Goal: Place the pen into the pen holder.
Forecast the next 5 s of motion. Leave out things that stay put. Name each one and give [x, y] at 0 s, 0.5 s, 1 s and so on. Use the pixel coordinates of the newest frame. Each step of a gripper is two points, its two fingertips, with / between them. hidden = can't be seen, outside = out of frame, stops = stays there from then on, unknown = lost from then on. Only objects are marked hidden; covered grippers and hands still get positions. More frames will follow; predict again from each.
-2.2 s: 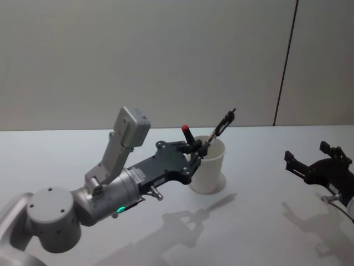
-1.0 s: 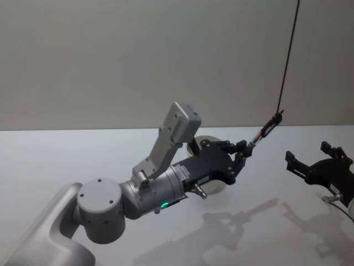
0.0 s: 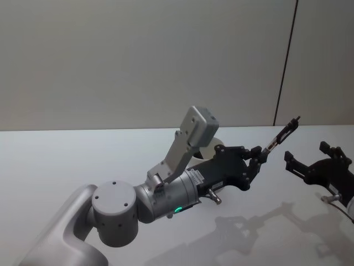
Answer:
robot's right gripper: [288, 156]/[323, 146] [292, 158]/[326, 147] [297, 159]/[331, 149] [306, 160]/[337, 151] [310, 161]/[336, 154] [317, 155]/[335, 150] [319, 145]/[331, 144] [308, 138]/[317, 139] [289, 136]/[298, 137] [274, 133]/[283, 135] [270, 132]/[279, 134]

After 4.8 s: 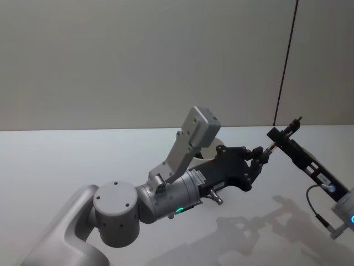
black retractable pen: [273, 147] [274, 147] [275, 147] [275, 146] [275, 145] [278, 145] [280, 144] [285, 143] [287, 139] [283, 133] [277, 126]
robot's left gripper: [260, 152]/[264, 156] [260, 152]/[264, 156] [260, 152]/[264, 156] [260, 152]/[264, 157] [260, 152]/[264, 156] [258, 148]/[270, 160] [252, 142]/[277, 167] stops
robot's right gripper: [271, 132]/[280, 134] [270, 131]/[279, 133] [273, 130]/[278, 131] [278, 130]/[279, 131] [281, 128]/[283, 128] [284, 127]/[286, 127] [286, 127]/[287, 127] [288, 127]/[290, 127] [292, 122]/[294, 121] [280, 116]/[283, 114] [270, 110]/[273, 108]

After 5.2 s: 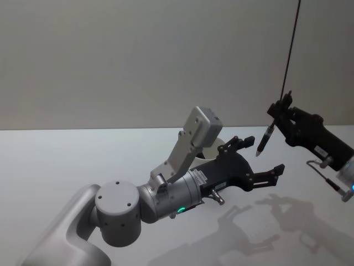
black retractable pen: [274, 124] [274, 117] [268, 115] [263, 112] [258, 111] [256, 113] [257, 114] [252, 114] [247, 114] stops
robot's right gripper: [270, 108]/[274, 106] [272, 102]/[276, 100] [267, 100]/[270, 98] [262, 98]/[265, 95] [258, 97]/[261, 94] [255, 99]/[258, 96] [255, 100]/[258, 97] [253, 98]/[256, 95] [248, 100]/[251, 98] stops

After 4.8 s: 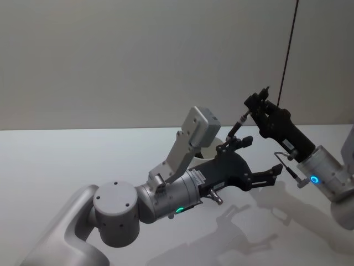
black retractable pen: [247, 115] [247, 115] [247, 115] [245, 115] [243, 114] [241, 113] [240, 110] [234, 109] [227, 109] [223, 111] [220, 113]
robot's right gripper: [249, 100]/[252, 98] [249, 100]/[251, 98] [248, 101]/[250, 99] [245, 103]/[247, 101] [242, 102]/[245, 100] [241, 100]/[244, 98] [242, 96]/[245, 94] [236, 94]/[239, 93] [226, 94]/[230, 93] [221, 97]/[225, 96] [217, 100]/[220, 99]

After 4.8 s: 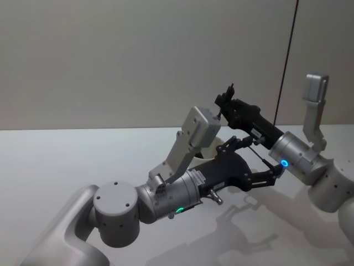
black retractable pen: [221, 112] [217, 121] [208, 154] [204, 165] [203, 165] [203, 165] [203, 165] [203, 165] [203, 165] hidden [205, 166]
robot's left gripper: [250, 141]/[278, 168] [250, 140]/[277, 168] [250, 140]/[277, 168] [250, 140]/[278, 168] [250, 141]/[278, 168] [250, 141]/[278, 168] [250, 141]/[278, 168] [250, 141]/[278, 168] [247, 142]/[275, 169] [209, 135]/[239, 158] [174, 131]/[207, 151]
robot's right gripper: [219, 99]/[222, 98] [214, 100]/[217, 99] [206, 102]/[217, 97] [200, 105]/[220, 96] [199, 106]/[220, 96] [199, 106]/[220, 96] [199, 106]/[219, 96] [199, 106]/[219, 96] [193, 112]/[213, 101] [209, 124]/[232, 113] [222, 134]/[248, 124]

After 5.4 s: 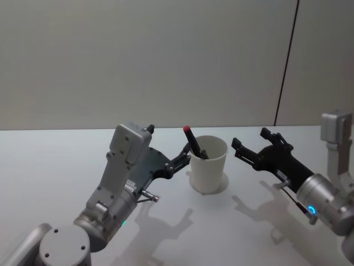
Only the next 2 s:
robot's right gripper: [233, 142]/[261, 131] [249, 151]/[280, 139] [266, 157]/[301, 145] [272, 158]/[309, 147] [271, 158]/[309, 147]

